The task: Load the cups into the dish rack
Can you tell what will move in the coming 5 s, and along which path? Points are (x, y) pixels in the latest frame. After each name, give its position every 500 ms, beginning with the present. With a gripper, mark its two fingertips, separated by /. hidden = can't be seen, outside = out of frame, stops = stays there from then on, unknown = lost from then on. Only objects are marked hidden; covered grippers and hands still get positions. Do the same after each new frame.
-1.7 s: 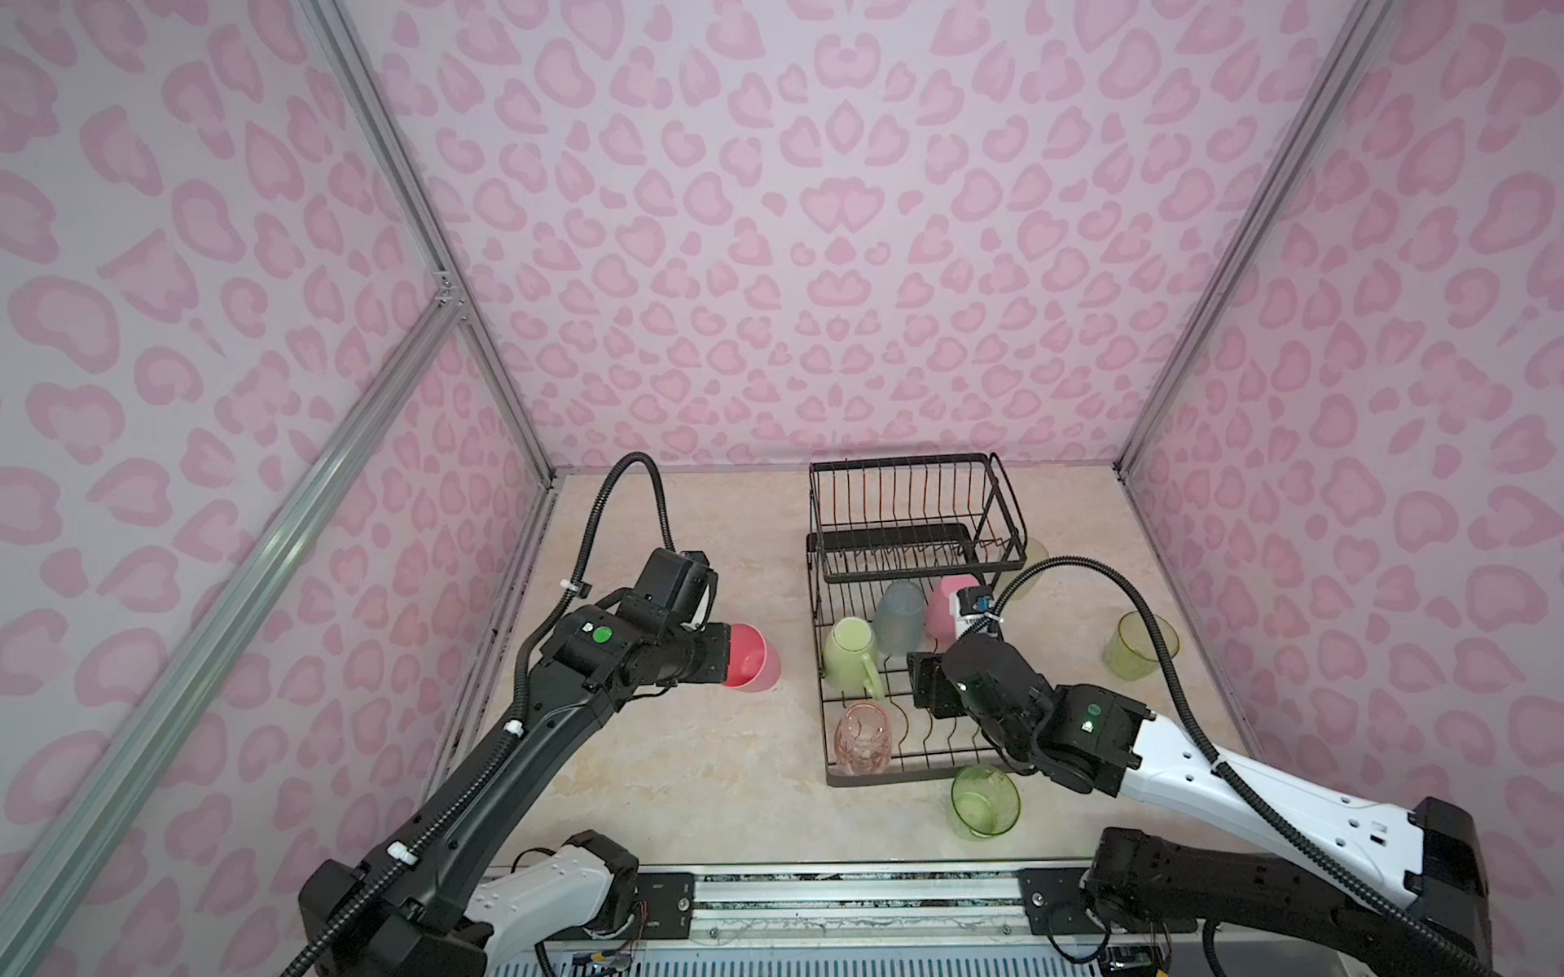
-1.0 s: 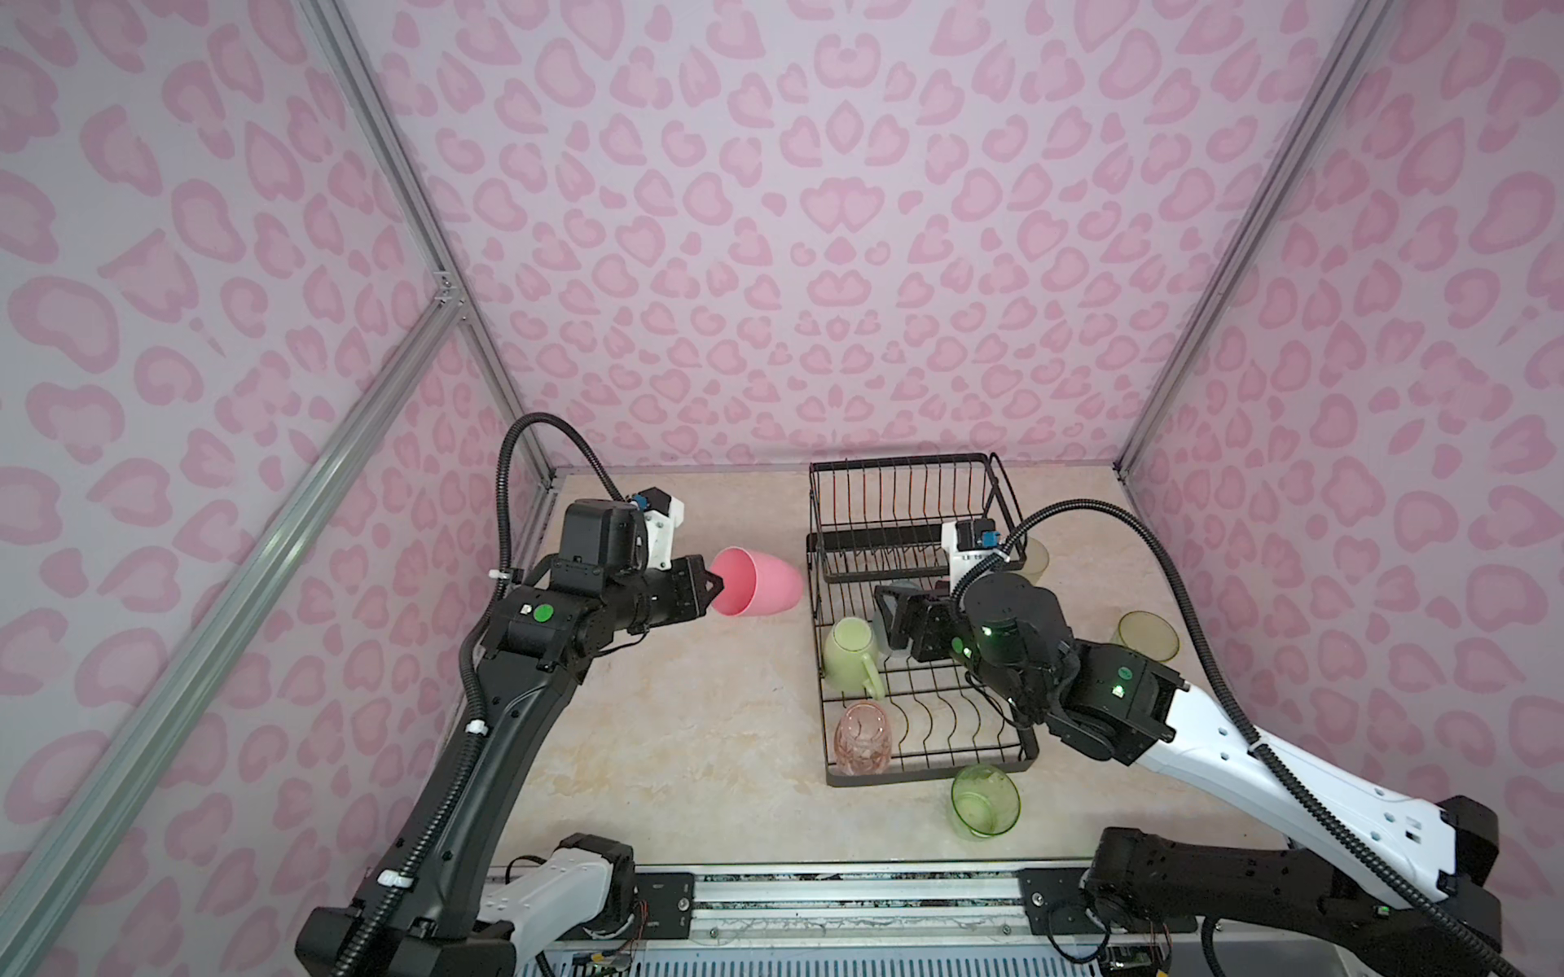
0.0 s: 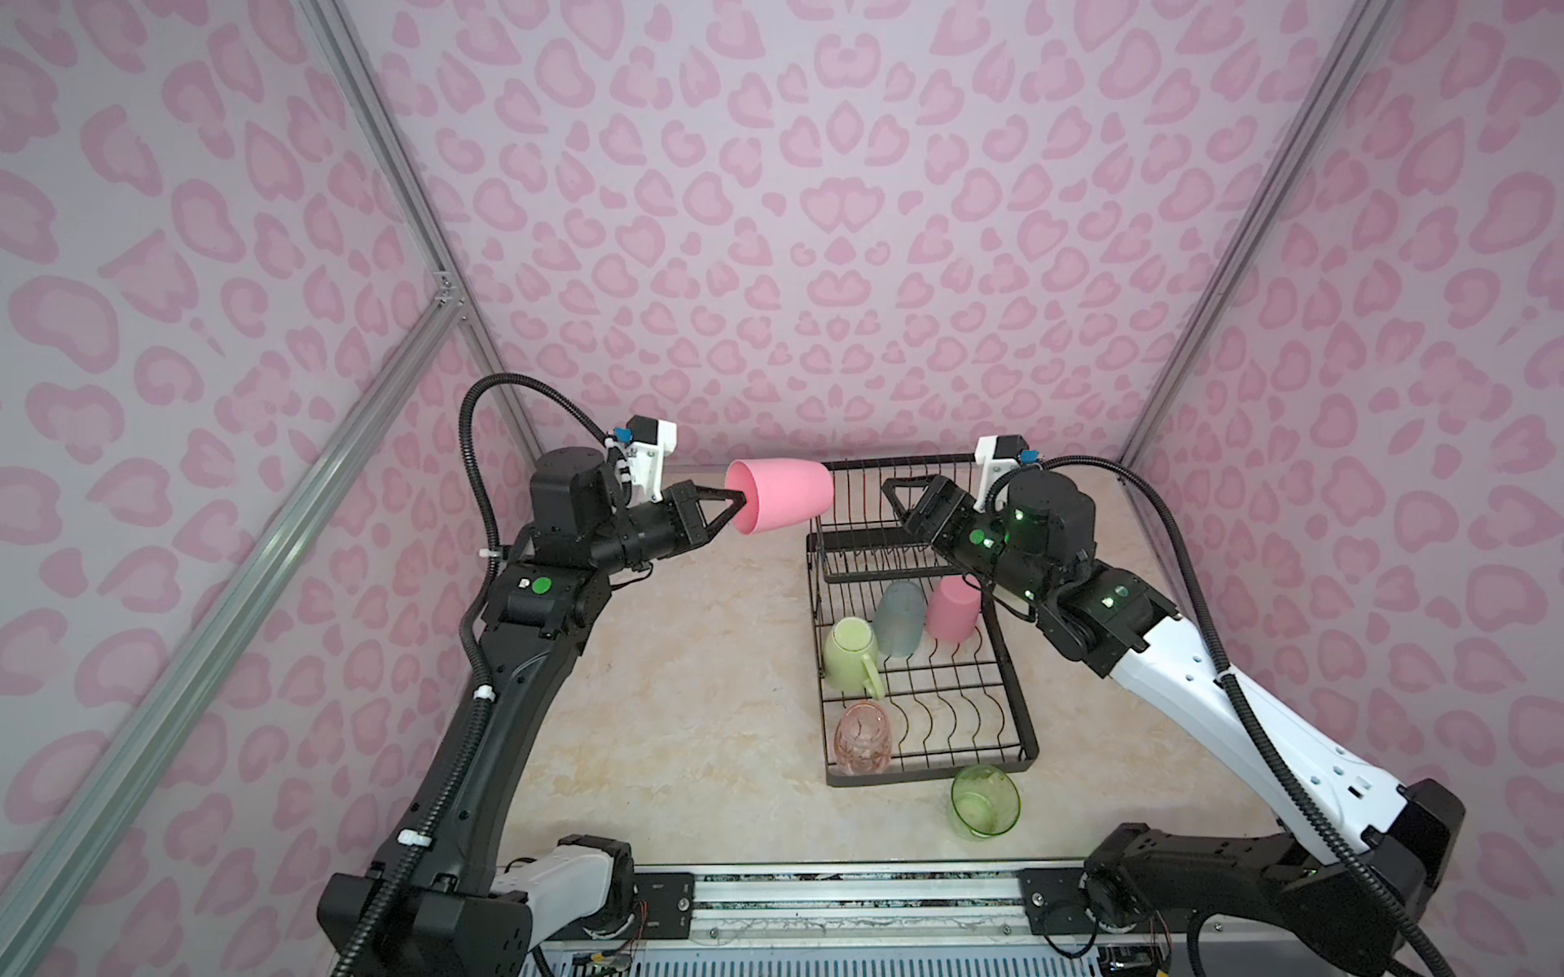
pink plastic cup: (777, 493) (787, 467) (802, 453) (820, 451) (828, 447) (835, 445) (854, 440) (871, 458) (907, 509) (946, 613) (954, 664)
robot's left gripper: (741, 499)/(743, 498) (751, 466)/(753, 466) (768, 458)/(769, 458) (788, 457)/(790, 457) (798, 451)/(799, 450) (793, 451)/(807, 449) (775, 466)/(804, 462) (730, 481)/(777, 473) (681, 537)/(739, 525) (682, 555)/(741, 543) (683, 559)/(744, 547)
robot's right gripper: (886, 485)/(918, 511) (880, 430)/(892, 475) (864, 415)/(871, 471) (840, 413)/(848, 469) (843, 414)/(848, 460) (850, 411)/(856, 455) (872, 405)/(883, 446) (885, 416)/(913, 445) (887, 467)/(937, 473) (926, 599)/(978, 590) (935, 658)/(982, 647)

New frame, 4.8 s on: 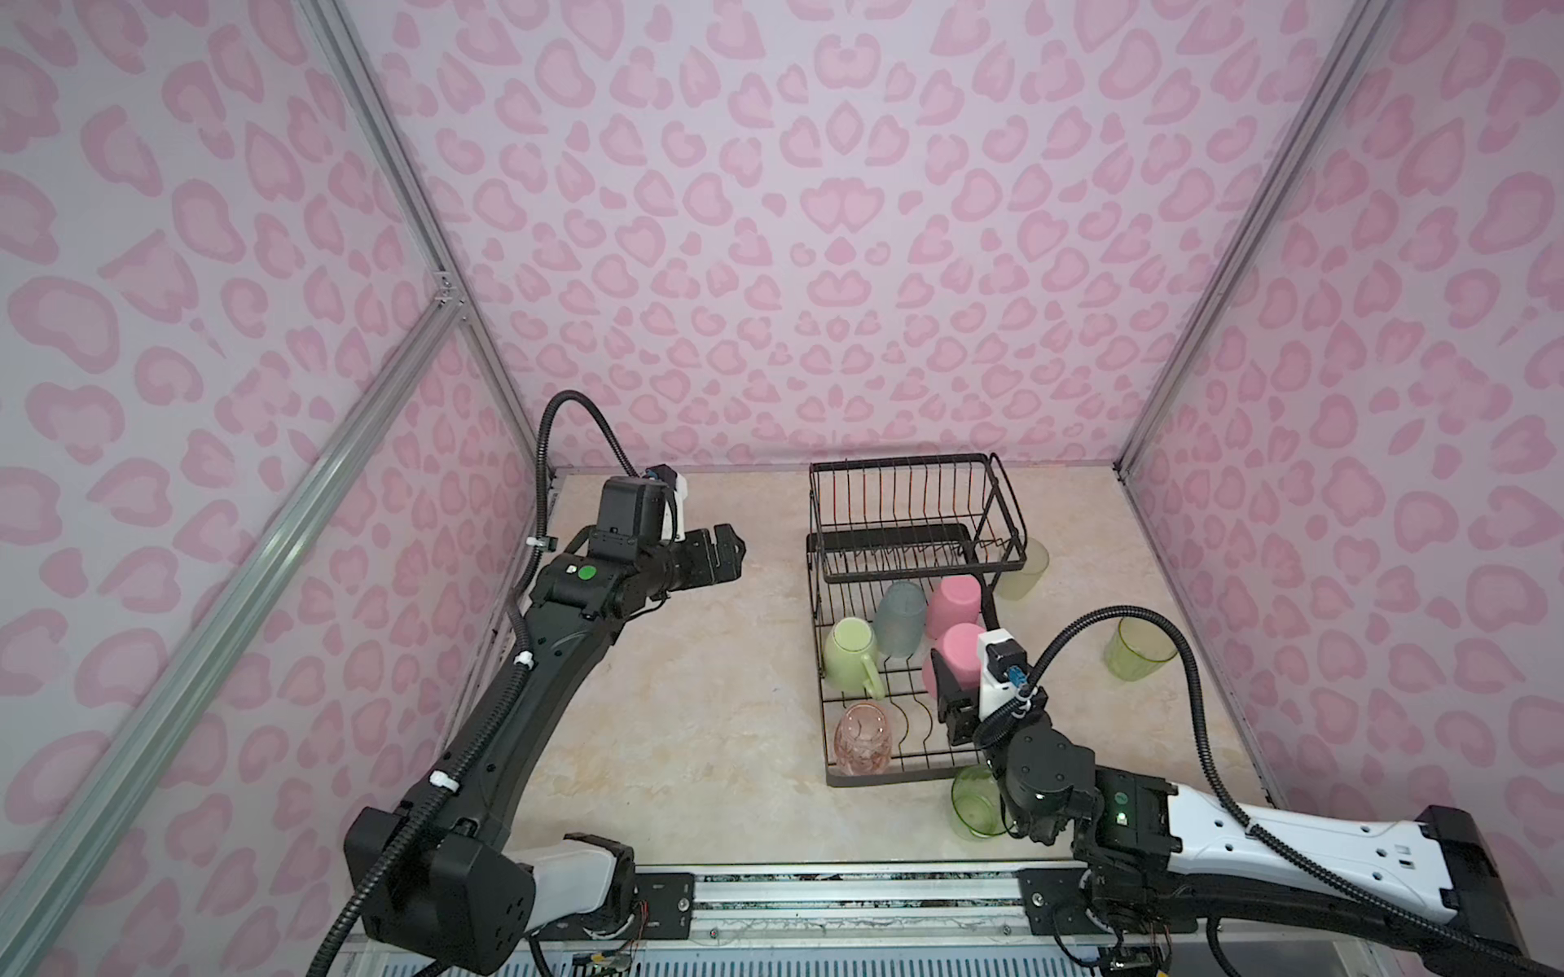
pink plastic cup: (958, 662) (946, 669) (934, 677) (927, 677) (922, 680) stops
robot's right gripper: (936, 651)/(984, 640) (936, 655)/(981, 646) (911, 664)/(953, 653) (897, 668)/(941, 656) (893, 679)/(943, 665) (899, 669)/(961, 655) (949, 640)/(1011, 638) (973, 669)/(1021, 664) (969, 749)/(1007, 737) (942, 804)/(972, 789) (938, 821)/(959, 811)

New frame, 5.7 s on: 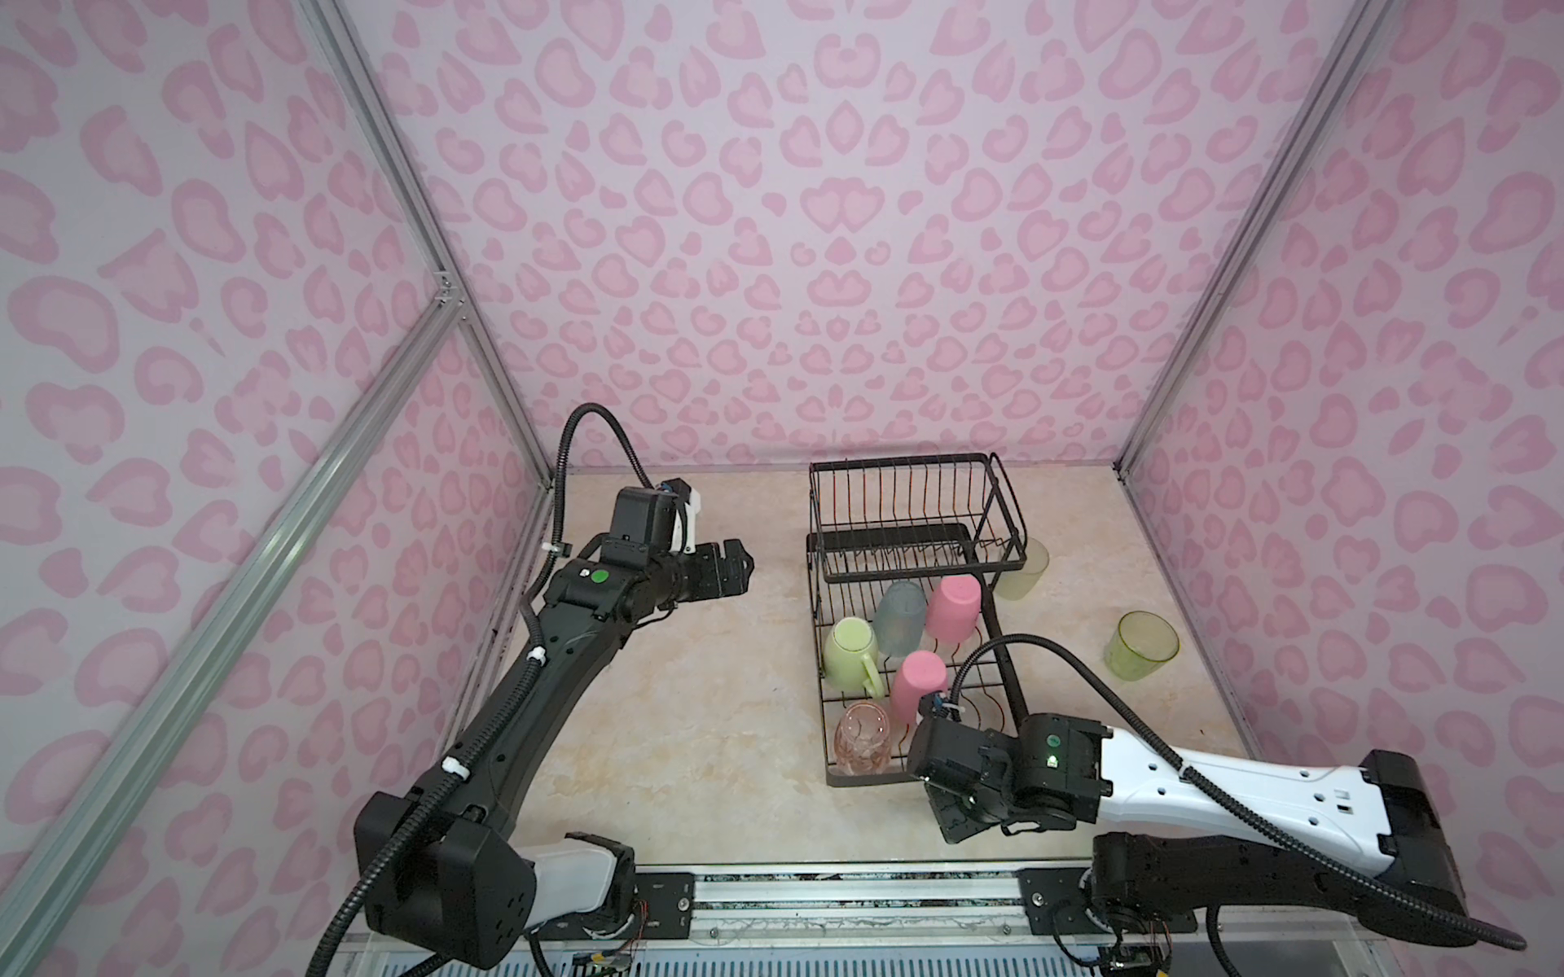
green glass cup: hidden hidden (963, 725) (932, 632) (869, 548) (837, 505) (804, 462) (776, 444) (764, 445) stops
robot's left gripper: (694, 572)/(752, 563) (695, 572)/(753, 563) (695, 571)/(753, 562) (698, 556)/(755, 544) (714, 508)/(765, 486) (754, 472)/(775, 430) (765, 460)/(765, 411) (750, 452)/(744, 404) stops
robot's right gripper: (947, 803)/(949, 802) (951, 796)/(953, 795) (952, 729)/(954, 728) (915, 643)/(918, 642) (851, 547)/(853, 545) (839, 483)/(841, 482) (807, 444)/(809, 444) (778, 444)/(779, 444) (764, 442)/(765, 443) (765, 429)/(766, 430) (767, 428)/(772, 434)

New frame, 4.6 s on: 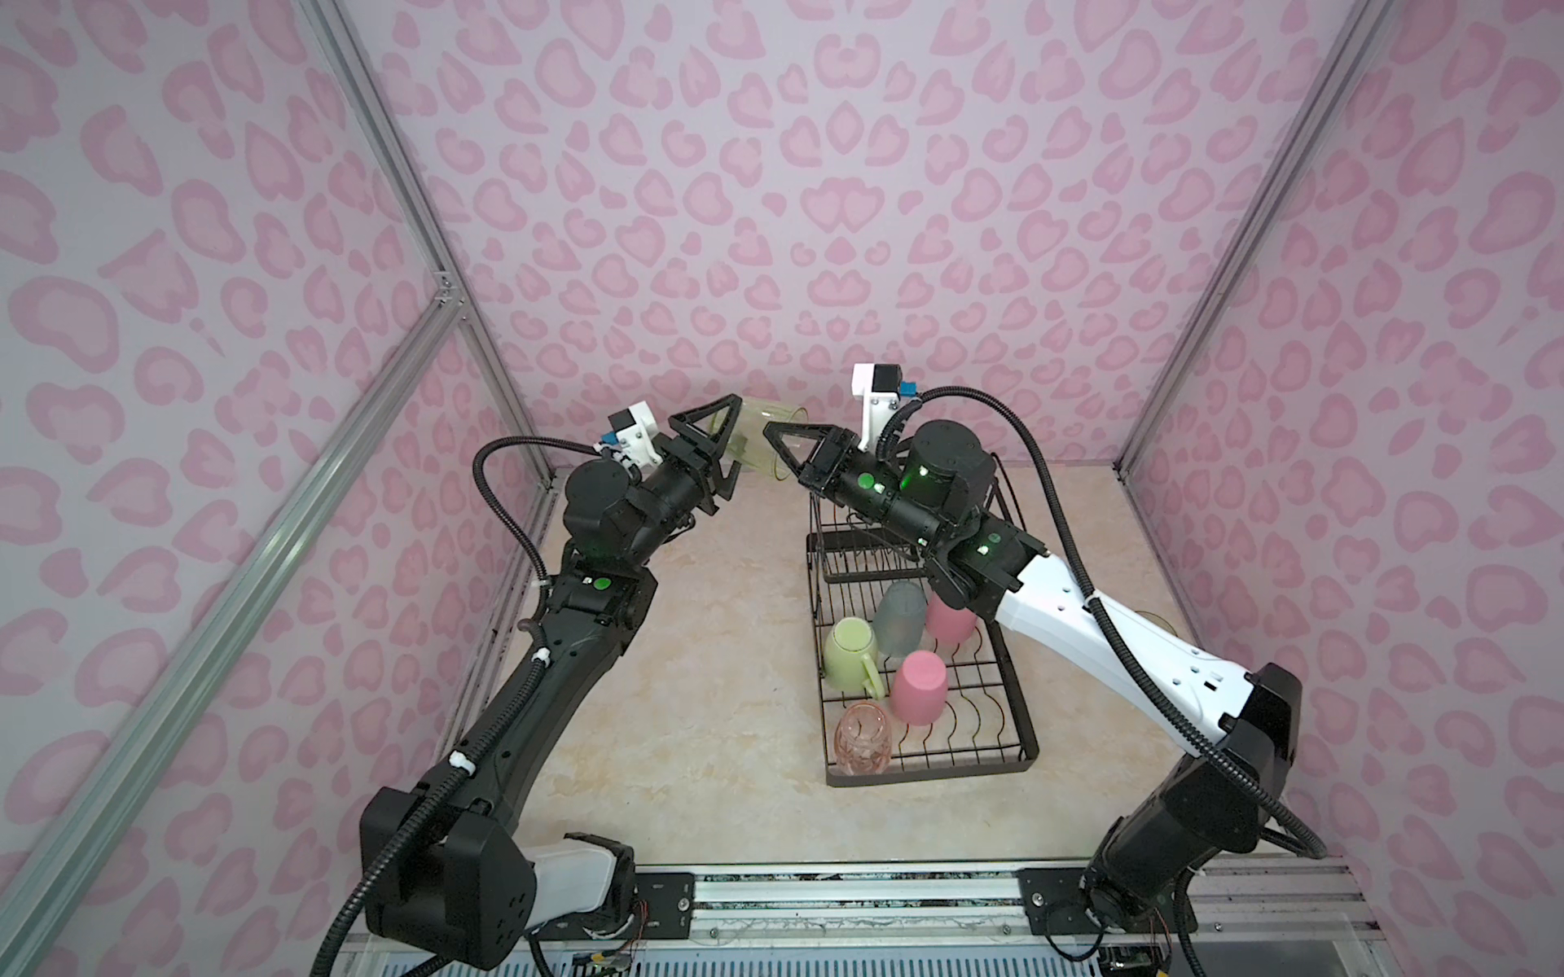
green glass cup: (762, 437) (756, 447) (757, 456) (777, 471) (826, 496) (894, 558) (953, 624) (986, 671) (992, 684) (992, 692) (992, 707)
robot's left gripper: (748, 437)/(743, 403) (746, 442)/(747, 411) (735, 448)/(743, 421) (725, 453)/(742, 430) (787, 469)/(819, 465) (877, 519)/(918, 541) (948, 597)/(991, 636) (973, 641)/(1017, 679) (977, 663)/(1024, 697) (974, 660)/(1023, 686) (983, 672)/(1031, 698)
robot's right gripper: (765, 429)/(766, 430) (766, 427)/(776, 436) (811, 426)/(824, 439) (888, 439)/(904, 453) (977, 459)/(995, 476) (1049, 479)/(1068, 499) (1085, 507)/(1103, 528) (1102, 523)/(1120, 545) (1099, 528)/(1117, 551) stops

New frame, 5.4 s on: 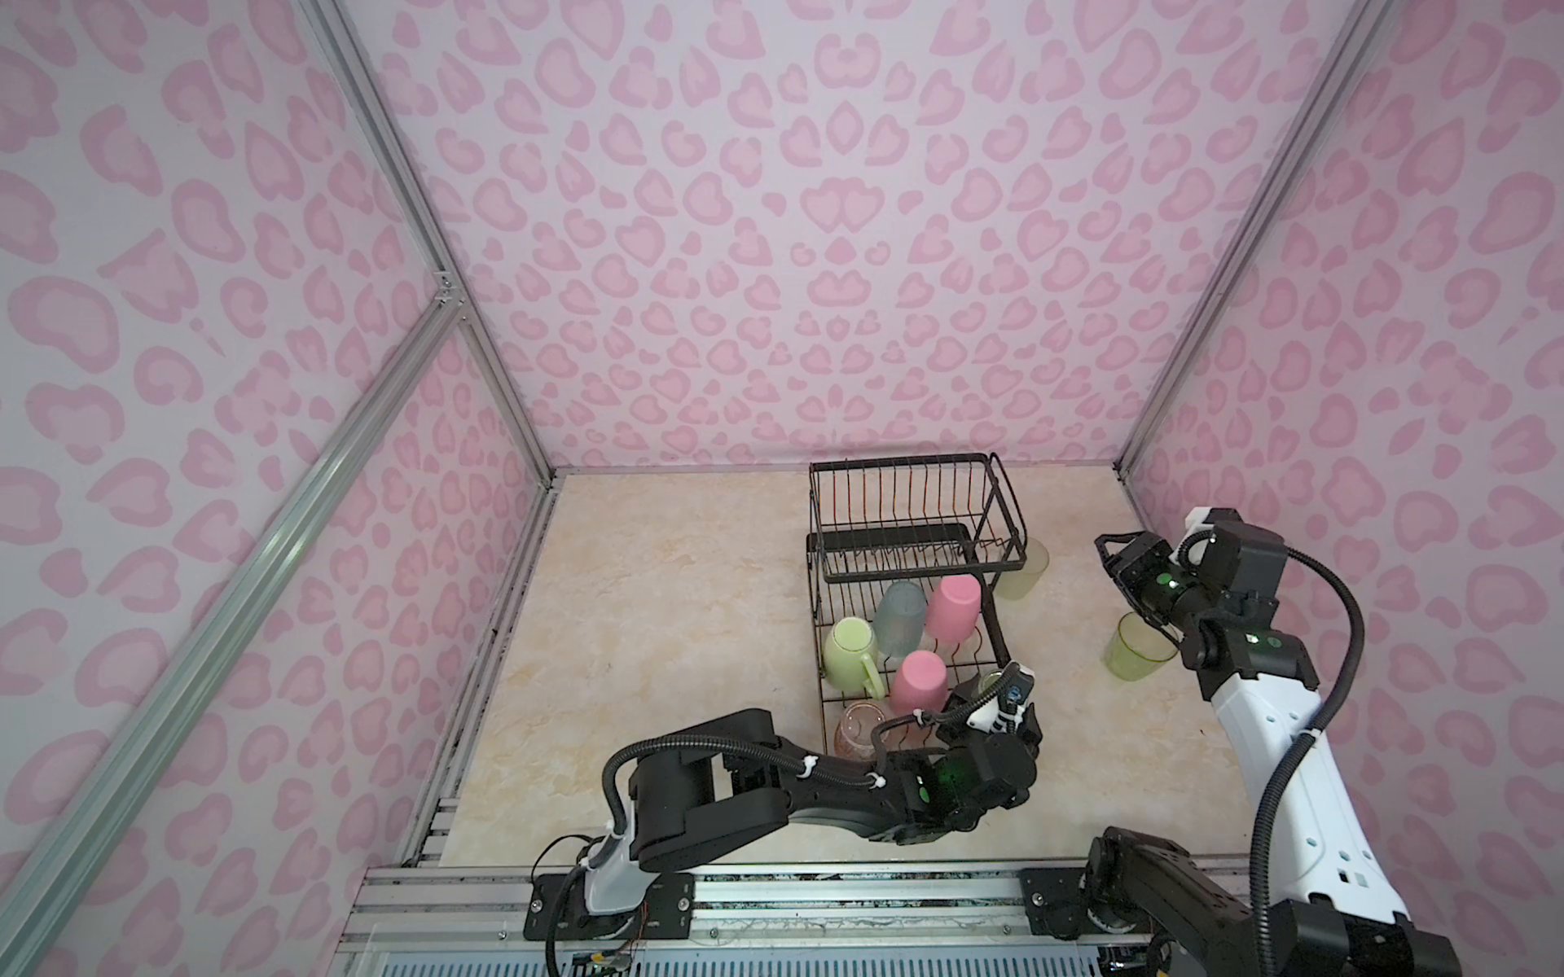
pale yellow translucent cup: (1021, 567) (1021, 567) (1021, 567) (1021, 567) (1021, 567) (1021, 567) (1021, 567) (1025, 563) (1035, 555) (1044, 546) (1095, 512)
robot's left gripper: (983, 678)/(1031, 705) (982, 684)/(1028, 712) (980, 683)/(1031, 715) (979, 675)/(1039, 711) (970, 658)/(1036, 697) (963, 633)/(1033, 677) (953, 620)/(1011, 679) (927, 615)/(979, 677) (908, 611)/(961, 673) (900, 598)/(956, 660) (867, 537)/(931, 581)
robot's right gripper: (1099, 538)/(1115, 561) (1096, 543)/(1113, 567) (1096, 543)/(1114, 569) (1096, 543)/(1117, 570) (1089, 549)/(1111, 576) (1061, 552)/(1084, 575) (1040, 559)/(1061, 578) (1029, 562)/(1046, 575) (1033, 573)/(1041, 580) (1054, 562)/(1056, 563) (1118, 530)/(1120, 532)

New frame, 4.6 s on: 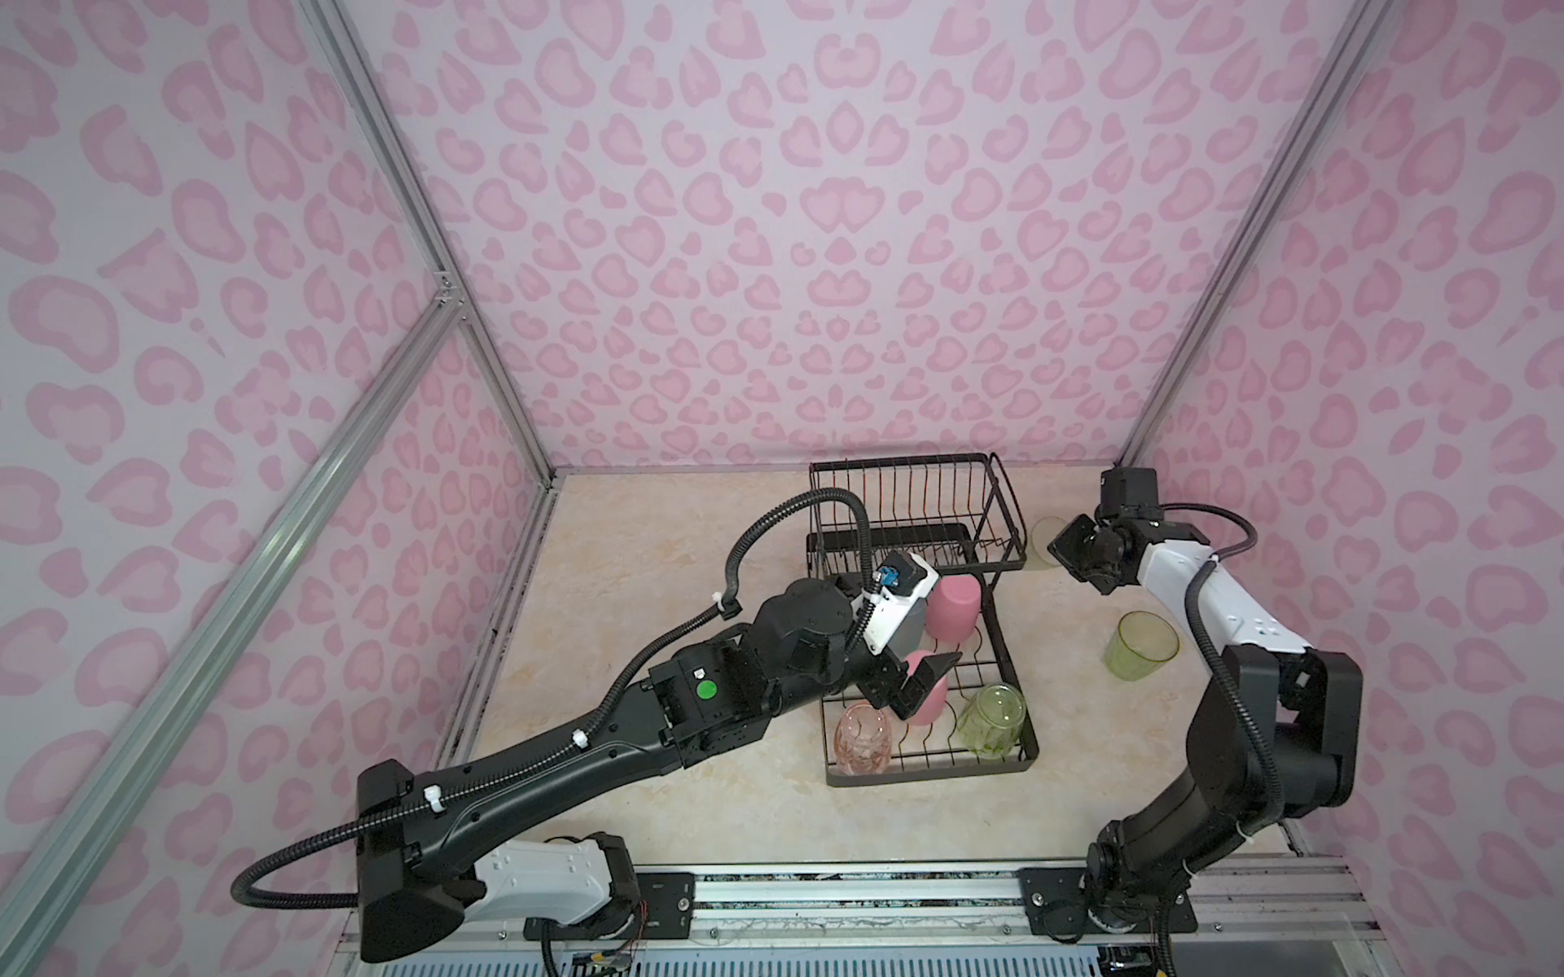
pale yellow translucent cup: (1046, 545) (1107, 504) (1068, 461) (957, 439) (853, 438) (789, 453) (766, 469) (760, 468) stops
robot's left gripper: (900, 591)/(957, 653) (855, 527)/(920, 565) (805, 489)/(864, 491) (768, 476)/(809, 445) (758, 467)/(777, 418) (755, 473)/(760, 419) (749, 472)/(749, 420) (745, 477)/(742, 429) (745, 471)/(741, 427) stops
robot's right gripper: (1064, 558)/(1066, 559) (1128, 522)/(1129, 523) (1120, 467)/(1122, 469) (964, 443)/(965, 444) (882, 442)/(883, 443) (818, 457)/(819, 457) (788, 471)/(789, 472) (781, 474)/(782, 475) (776, 466)/(777, 466) (778, 460)/(782, 461) (781, 447)/(792, 452)

